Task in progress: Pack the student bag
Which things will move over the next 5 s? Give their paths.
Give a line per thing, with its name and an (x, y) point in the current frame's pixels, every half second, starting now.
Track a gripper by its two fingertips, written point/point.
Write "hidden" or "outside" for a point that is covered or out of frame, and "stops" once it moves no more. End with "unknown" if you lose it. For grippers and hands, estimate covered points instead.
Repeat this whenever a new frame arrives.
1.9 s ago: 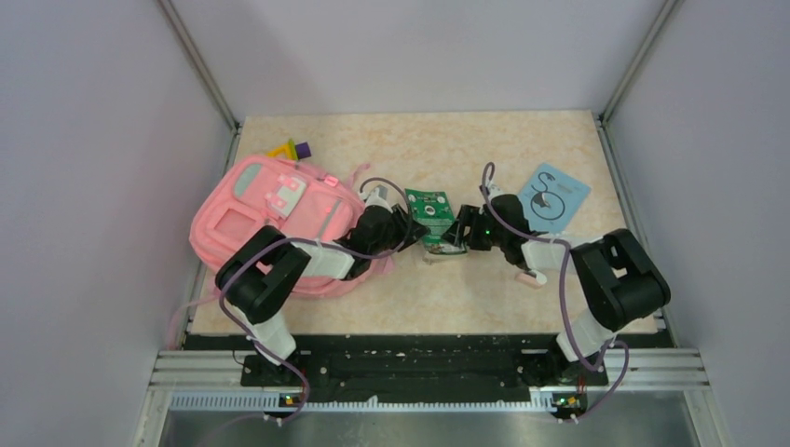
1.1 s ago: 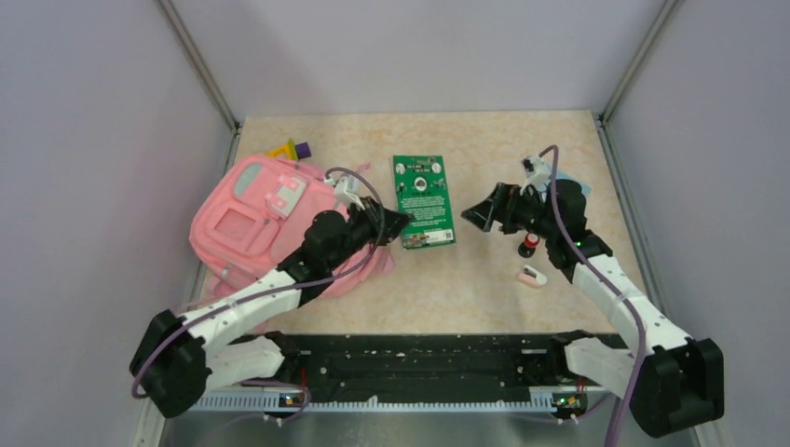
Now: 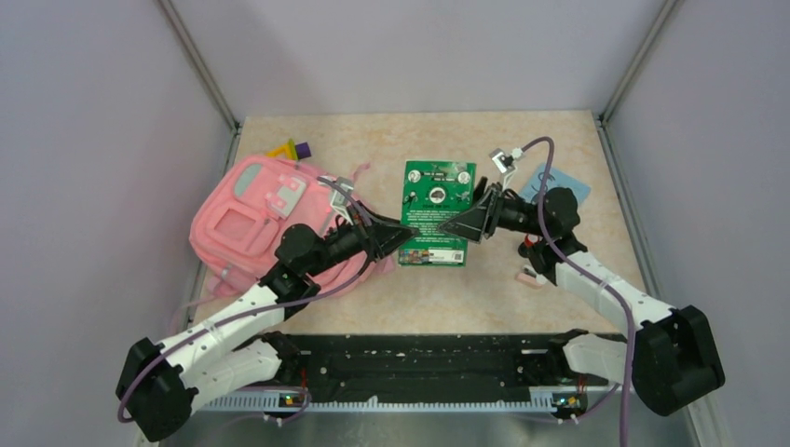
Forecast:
green book: (437, 212) (444, 199) (477, 217) (481, 222) (484, 225) (483, 227) (440, 235) (383, 241) (333, 237) hidden hidden
robot's left gripper: (417, 227)/(418, 228) (383, 206)/(405, 213) (351, 256)/(378, 262) (349, 262)/(368, 266) (350, 256)/(360, 258) (350, 252)/(350, 252) (332, 209)/(332, 209) (316, 207)/(316, 207) (310, 208)/(310, 208) (310, 205)/(310, 205) (317, 207)/(317, 207)
robot's right gripper: (436, 225)/(436, 215) (441, 204)/(444, 204) (474, 220)/(478, 221) (479, 225)/(483, 225) (481, 228)/(485, 228) (480, 230)/(485, 230) (439, 237)/(442, 238) (362, 253)/(365, 254) (330, 240)/(333, 242) (297, 214)/(300, 216) (278, 210)/(280, 210)

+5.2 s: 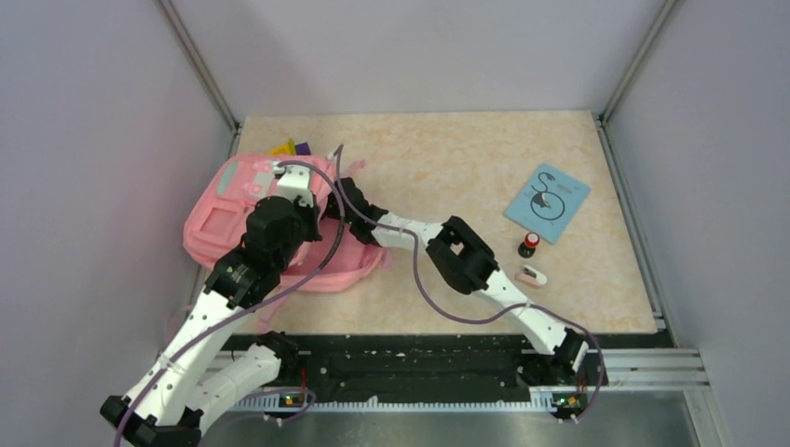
pink backpack: (281, 222) (282, 222) (283, 222) (285, 222) (311, 221) (358, 222) stops
robot's left gripper: (317, 207)/(317, 207) (318, 209)/(318, 209) (322, 210)/(322, 210) (326, 212)/(326, 212) (358, 221)/(358, 221) (410, 227)/(417, 230) (362, 245)/(390, 250) (331, 299)/(355, 294) (324, 298)/(338, 292) (333, 287)/(335, 285) (339, 294)/(342, 293)
robot's right gripper: (275, 210)/(288, 212) (307, 227)/(328, 225) (352, 232)/(377, 223) (362, 232)/(381, 221) (399, 218)/(400, 217) (451, 223)/(451, 223) (452, 229)/(452, 229) stops

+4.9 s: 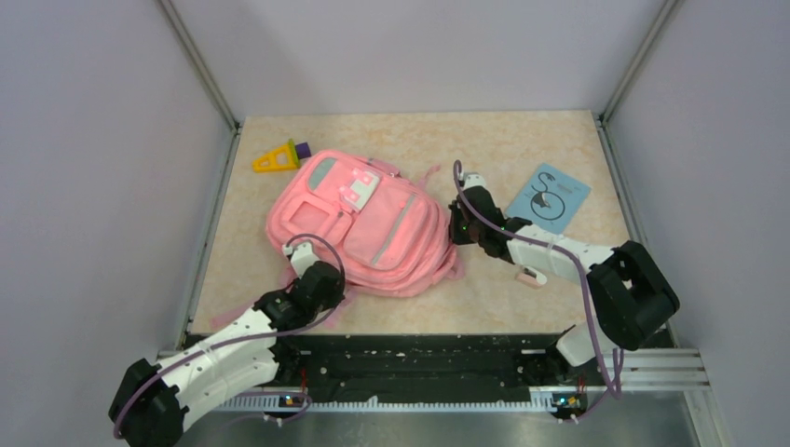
pink backpack: (362, 225) (365, 228) (368, 233) (370, 236) (370, 236) (370, 236) (370, 236) (370, 236) (373, 241) (379, 238) (377, 230)
robot's left gripper: (336, 290)/(339, 289) (351, 300)/(354, 299) (360, 302)/(362, 301) (351, 306)/(364, 301) (353, 306)/(359, 304) (355, 312)/(360, 310) (353, 307)/(353, 307) (356, 307)/(356, 307) (371, 311)/(371, 311) (383, 301)/(383, 301) (360, 276)/(360, 276)
robot's right gripper: (449, 231)/(450, 231) (451, 229)/(451, 229) (451, 229)/(451, 229) (452, 232)/(453, 232) (452, 232)/(453, 232) (451, 233)/(453, 233) (451, 234)/(452, 234) (450, 234)/(451, 234) (451, 232)/(452, 232) (458, 229)/(459, 229) (447, 233)/(474, 232)

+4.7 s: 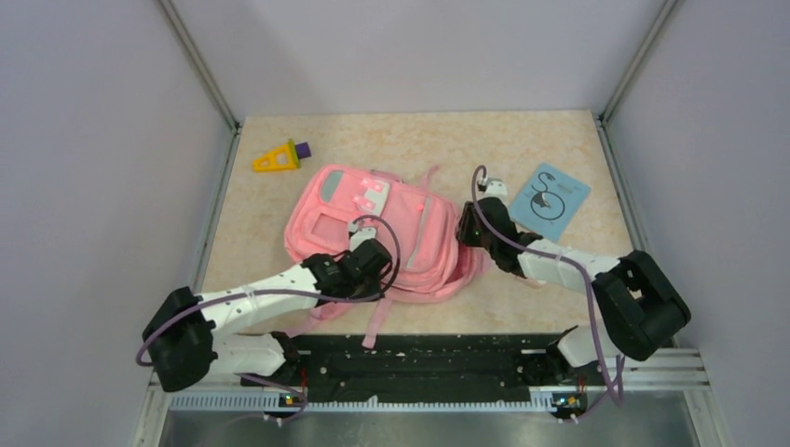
pink backpack: (381, 235) (374, 226) (369, 221) (369, 221) (367, 221) (356, 222) stops
robot's left gripper: (378, 292)/(378, 292) (359, 277)/(359, 277) (362, 275)/(362, 275) (361, 278)/(361, 278) (363, 282)/(363, 282) (369, 288)/(370, 288) (357, 272)/(383, 271) (304, 260)/(334, 248) (299, 269)/(327, 254) (307, 267)/(324, 257) (309, 264)/(320, 257)
robot's right gripper: (456, 229)/(464, 229) (440, 237)/(468, 233) (429, 237)/(453, 235) (431, 244)/(452, 246) (418, 259)/(419, 259) (411, 252)/(411, 252) (406, 245)/(426, 245) (410, 262)/(435, 255) (354, 299)/(376, 287) (346, 298)/(363, 290) (349, 290)/(359, 287)

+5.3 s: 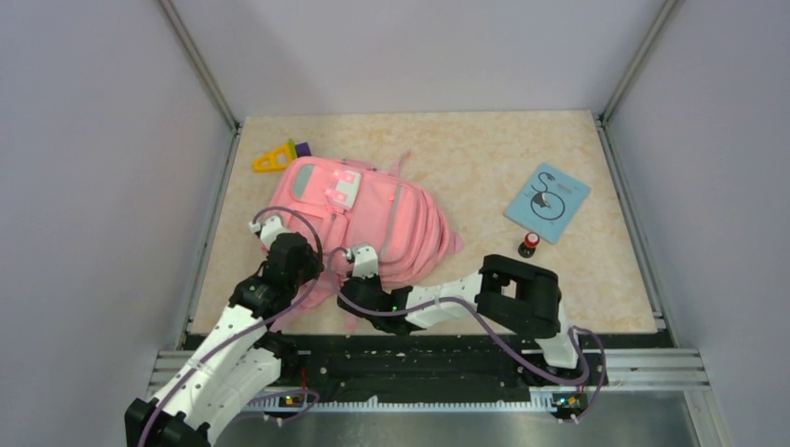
robot's left gripper: (308, 262)/(318, 257) (306, 255)/(313, 251) (297, 244)/(302, 241) (293, 239)/(302, 235) (342, 233)/(369, 243) (399, 259)/(416, 279) (402, 260)/(417, 276) (415, 270)/(415, 270) (406, 278)/(406, 278) (420, 264)/(435, 280) (423, 266)/(437, 282)
robot's right gripper: (354, 288)/(356, 287) (373, 294)/(375, 293) (392, 294)/(395, 294) (409, 279)/(411, 278) (414, 282)/(416, 281) (419, 285)/(420, 285) (419, 285)/(421, 284) (429, 282)/(431, 282) (445, 266)/(447, 266) stops

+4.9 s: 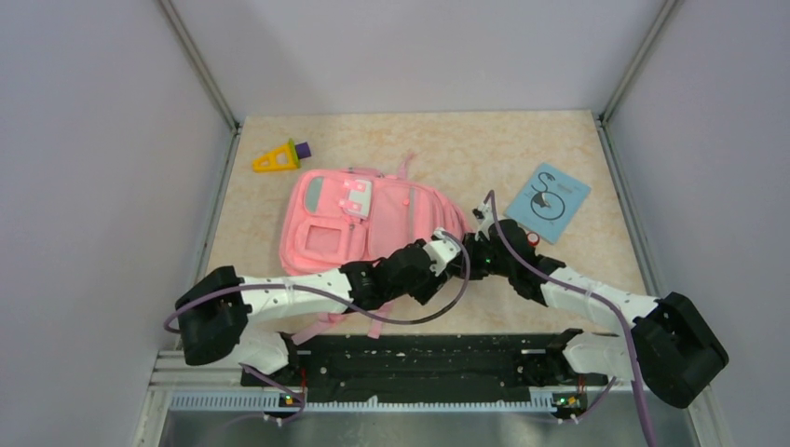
pink backpack: (373, 232) (371, 232) (364, 233) (357, 235) (357, 235) (352, 237) (352, 238) (351, 239) (341, 240) (334, 241) (341, 240)
robot's left gripper: (424, 268)/(439, 285) (427, 268)/(427, 268) (413, 273)/(413, 273) (391, 285)/(391, 285) (351, 290)/(369, 295) (395, 251)/(424, 263) (427, 262)/(432, 265) (426, 272)/(426, 272) (405, 288)/(405, 288) (384, 296)/(389, 299) (404, 265)/(424, 280)
robot's right gripper: (442, 267)/(444, 267) (444, 267)/(445, 267) (446, 254)/(447, 254) (447, 248)/(447, 248) (442, 237)/(442, 237) (430, 246)/(431, 246) (438, 250)/(439, 250) (444, 255)/(445, 255) (435, 254)/(436, 254) (424, 254)/(425, 254) (431, 243)/(432, 243)

